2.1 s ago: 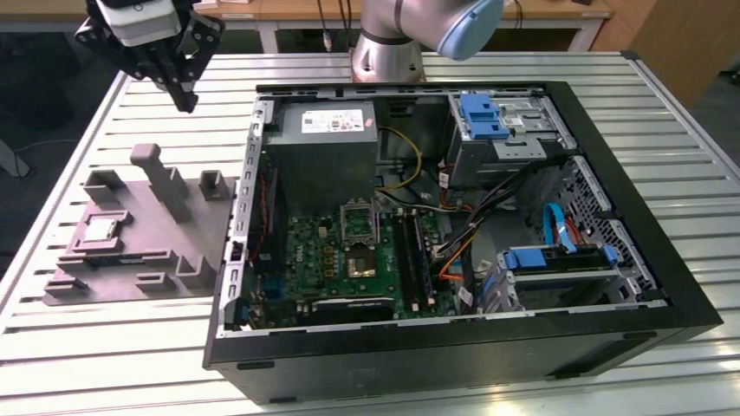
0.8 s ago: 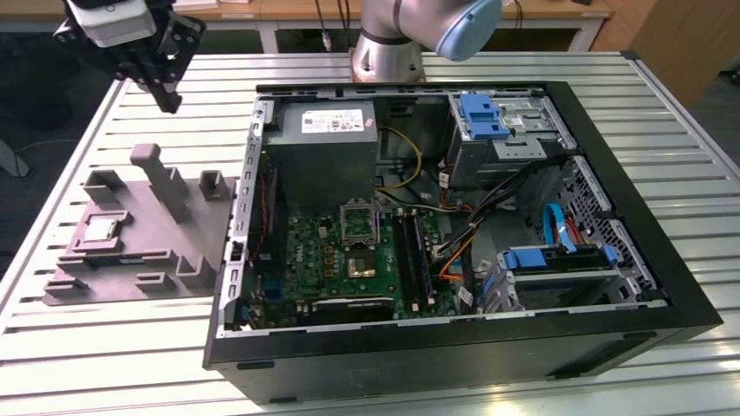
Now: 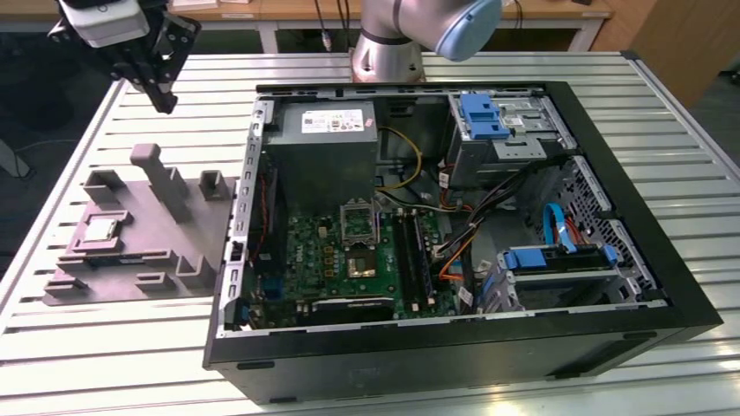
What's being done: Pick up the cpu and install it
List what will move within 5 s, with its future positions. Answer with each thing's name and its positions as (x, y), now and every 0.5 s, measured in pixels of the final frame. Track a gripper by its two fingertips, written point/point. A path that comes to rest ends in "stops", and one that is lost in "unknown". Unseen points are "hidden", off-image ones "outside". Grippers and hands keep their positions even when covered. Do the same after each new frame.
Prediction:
gripper: (169, 115)/(169, 115) (166, 115)/(166, 115) (162, 115)/(162, 115) (157, 115)/(156, 115) (151, 116)/(150, 116) (147, 116)/(146, 116) (143, 116)/(143, 116) (140, 116)/(140, 116) (137, 116)/(136, 116) (134, 117)/(133, 117) (131, 117)/(130, 117)

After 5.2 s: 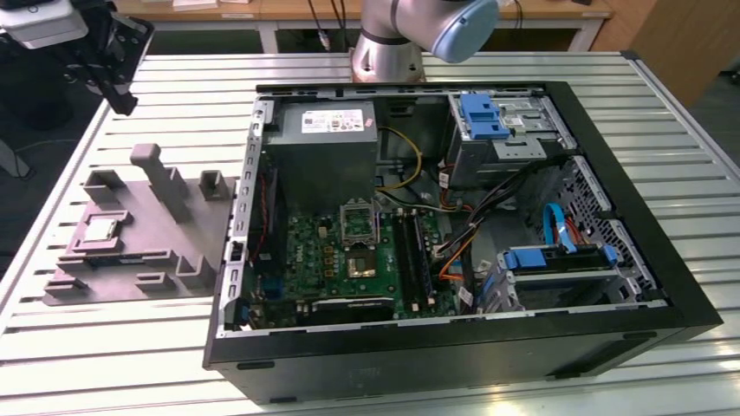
gripper: (129, 117)/(129, 117) (126, 117)/(125, 117) (122, 117)/(121, 117) (118, 118)/(117, 118) (107, 118)/(107, 118) (94, 119)/(94, 119) (83, 121)/(83, 121) (67, 123)/(67, 123) (49, 124)/(49, 124) (40, 124)/(39, 124) (39, 124)/(38, 124)

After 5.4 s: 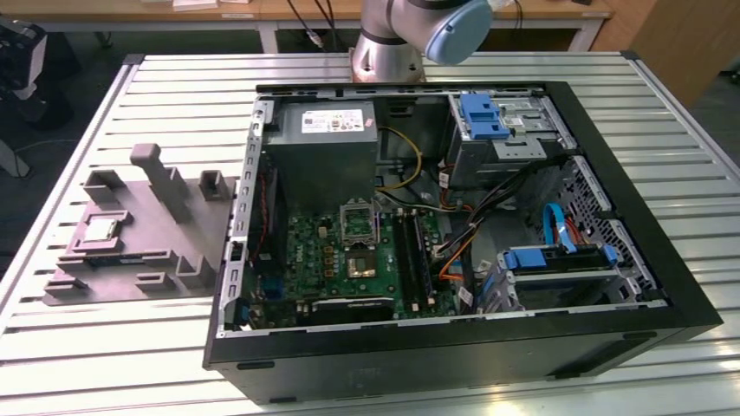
gripper: (39, 124)/(38, 124) (37, 124)/(37, 124) (29, 125)/(29, 125) (14, 126)/(14, 126) (3, 127)/(3, 127) (3, 127)/(2, 127) (3, 127)/(2, 127) (3, 127)/(2, 127) (13, 126)/outside (20, 125)/outside (21, 125)/outside

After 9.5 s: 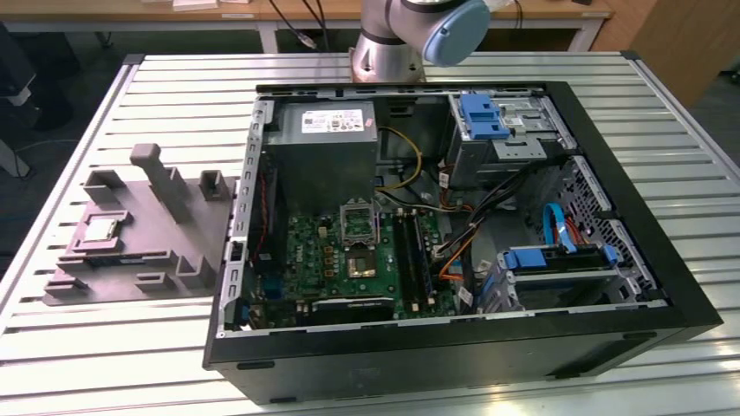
gripper: (33, 131)/outside (38, 135)/outside (39, 136)/outside (39, 136)/outside (39, 136)/outside (41, 136)/outside (42, 137)/outside (43, 138)/outside (44, 139)/outside (47, 142)/outside (48, 144)/outside

